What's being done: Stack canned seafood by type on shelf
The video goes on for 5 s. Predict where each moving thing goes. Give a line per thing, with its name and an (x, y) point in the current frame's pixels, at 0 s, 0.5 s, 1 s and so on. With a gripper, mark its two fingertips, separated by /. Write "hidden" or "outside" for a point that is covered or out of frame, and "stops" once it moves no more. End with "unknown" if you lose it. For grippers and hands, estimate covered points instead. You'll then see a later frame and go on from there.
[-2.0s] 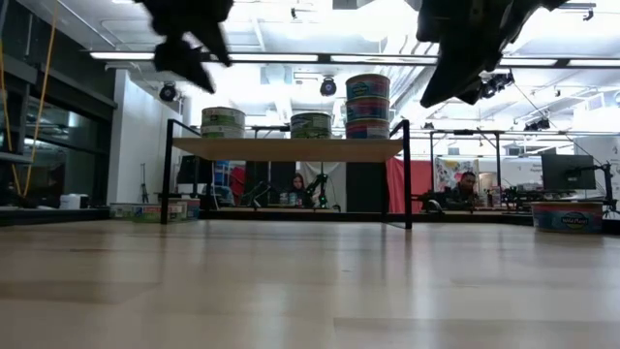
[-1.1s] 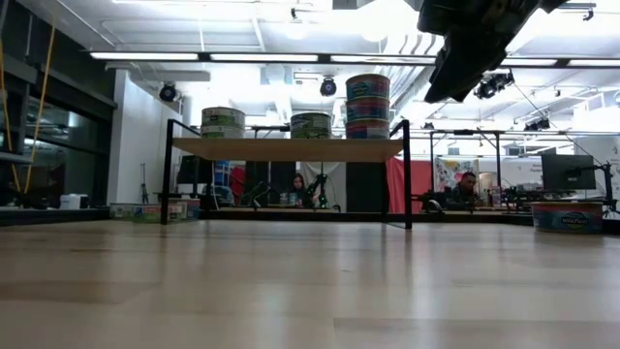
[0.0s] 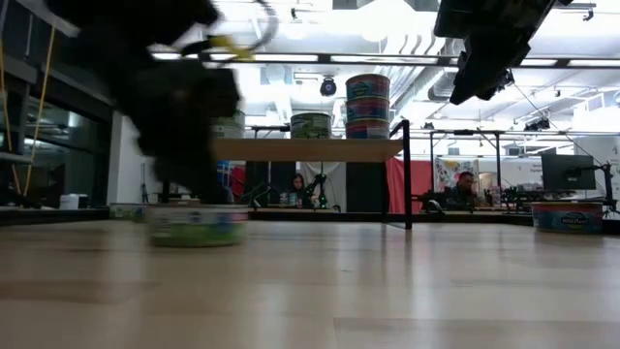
green Bumble Bee tuna can: (197, 225) (224, 224) (251, 223) (278, 222) (263, 206) (278, 218) (277, 222) (274, 223) (271, 224) (267, 225) (261, 218)
robot's left gripper: (225, 212)/(225, 212) (244, 139)/(244, 139) (235, 190)/(235, 190) (238, 220)/(238, 220) (216, 237)/(216, 237) (248, 166)/(248, 166) (260, 204)/(260, 204) (254, 212)/(254, 212) (246, 201)/(246, 201) (222, 187)/(222, 187) (229, 192)/(229, 192)
robot's right gripper: (453, 103)/(453, 103) (398, 76)/(398, 76) (338, 216)/(338, 216) (325, 212)/(325, 212) (312, 173)/(312, 173) (334, 187)/(334, 187) (331, 215)/(331, 215) (319, 205)/(319, 205) (331, 200)/(331, 200) (325, 210)/(325, 210) (320, 224)/(320, 224)

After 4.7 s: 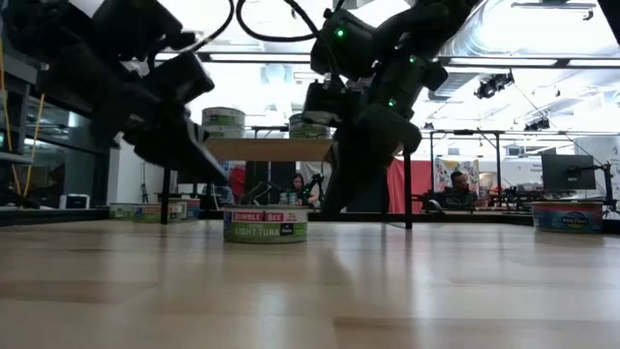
green Bumble Bee tuna can: (265, 225) (258, 214) (251, 203) (240, 195) (239, 197) (249, 198) (247, 198) (246, 197) (246, 197) (250, 143) (254, 90)
robot's left gripper: (226, 183)/(226, 183) (232, 202)/(232, 202) (223, 214)/(223, 214) (209, 228)/(209, 228) (211, 235)/(211, 235) (255, 190)/(255, 190) (274, 162)/(274, 162) (219, 121)/(217, 116) (246, 153)/(232, 138) (241, 180)/(223, 172) (236, 182)/(228, 180)
robot's right gripper: (324, 220)/(324, 220) (311, 219)/(311, 219) (297, 180)/(297, 180) (277, 159)/(277, 159) (295, 174)/(295, 174) (292, 187)/(292, 187) (314, 196)/(314, 196) (409, 165)/(409, 165) (508, 160)/(508, 160) (501, 158)/(501, 158) (497, 156)/(497, 156)

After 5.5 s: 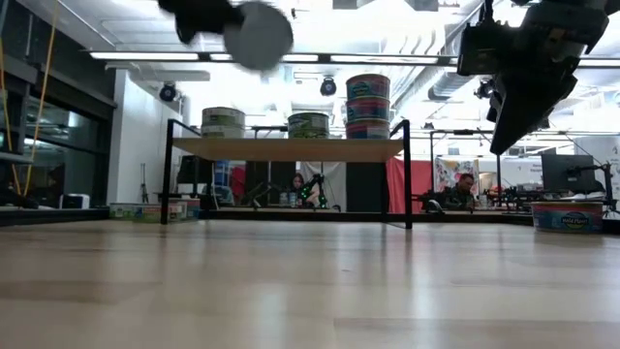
green Bumble Bee tuna can: (258, 36) (212, 58) (213, 88) (218, 93) (222, 95) (221, 97) (225, 103) stops
robot's left gripper: (243, 35)/(243, 24) (204, 57)/(210, 45) (205, 83)/(212, 73) (204, 87)/(215, 68) (214, 101)/(228, 83) (206, 99)/(220, 81) (210, 95)/(224, 76) (211, 87)/(223, 67) (208, 55)/(217, 30) (176, 24)/outside (176, 76)/(180, 40)
robot's right gripper: (493, 154)/(493, 154) (479, 150)/(479, 150) (473, 148)/(473, 148) (468, 146)/(468, 146) (461, 145)/(461, 145) (456, 146)/(456, 146) (454, 146)/(454, 146) (454, 146)/(454, 146) (430, 125)/(430, 125) (393, 89)/(393, 89) (432, 133)/(432, 133)

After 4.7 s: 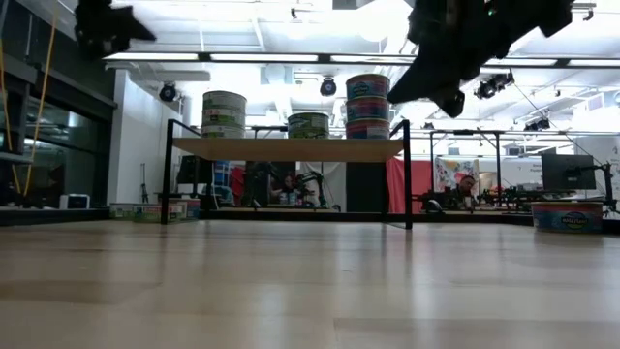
blue and pink Wild Planet can: (568, 217) (568, 217) (568, 217) (553, 217) (456, 220) (347, 221) (335, 221) (335, 221) (335, 221) (323, 212) (288, 197)
robot's left gripper: (155, 42)/(153, 0) (191, 108)/(195, 78) (221, 126)/(231, 103) (216, 127)/(226, 103) (223, 131)/(234, 112) (229, 126)/(240, 108) (318, 117)/(321, 108) (306, 168)/(306, 168) (310, 170)/(310, 170) (305, 204)/(305, 204) (279, 230)/(279, 230)
robot's right gripper: (388, 103)/(388, 103) (527, 196)/(527, 196) (544, 183)/(544, 183) (540, 207)/(540, 207) (440, 200)/(440, 200) (332, 163)/(332, 163) (413, 137)/(413, 137) (419, 213)/(419, 213) (383, 229)/(384, 229) (369, 207)/(369, 207) (314, 126)/(314, 126)

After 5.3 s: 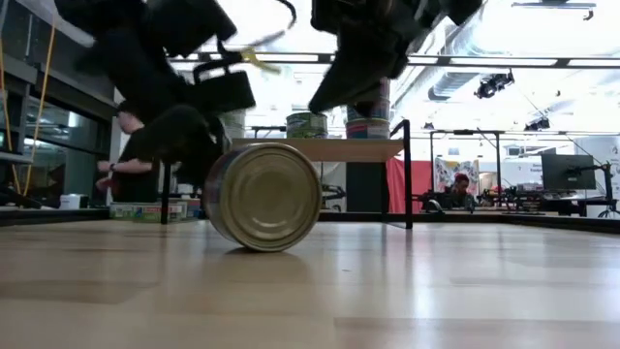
blue and pink Wild Planet can: (263, 197) (253, 196) (248, 192) (268, 118) (354, 32) (368, 49) (367, 60) (368, 64) stops
robot's left gripper: (244, 210)/(244, 210) (195, 158)/(195, 158) (187, 151)/(187, 151) (210, 102)/(210, 102) (218, 109)/(218, 109) (228, 112)/(228, 112) (228, 112)/(228, 112) (227, 113)/(227, 113) (227, 113)/(227, 113) (245, 45)/(245, 45) (247, 50)/(247, 50)
robot's right gripper: (310, 111)/(310, 111) (279, 94)/(262, 118) (277, 177)/(255, 185) (282, 96)/(274, 100) (372, 13)/(373, 5) (374, 55)/(371, 45) (371, 64)/(368, 53) (371, 57)/(373, 51) (354, 44)/(357, 41) (361, 24)/(360, 36) (570, 73)/(569, 75)

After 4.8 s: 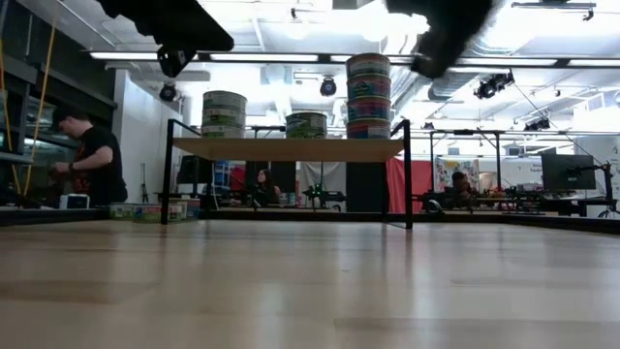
blue and pink Wild Planet can: hidden hidden hidden hidden (353, 227) (352, 227) (352, 227) (350, 226) (340, 219) (294, 200) (288, 195)
robot's left gripper: (232, 47)/(232, 47) (299, 42)/(299, 42) (307, 52)/(307, 52) (264, 45)/(264, 45) (294, 93)/(294, 93) (338, 162)/(338, 162) (307, 138)/(307, 138) (304, 161)/(304, 161) (291, 189)/(291, 189) (270, 220)/(270, 220) (195, 245)/(195, 245)
robot's right gripper: (440, 77)/(435, 86) outside outside (575, 196)/(575, 196) (347, 105)/(347, 105) (543, 138)/(543, 138) (455, 195)/(455, 195) (435, 232)/(435, 232) (402, 208)/(402, 208) (336, 114)/(336, 114) (314, 35)/(314, 37)

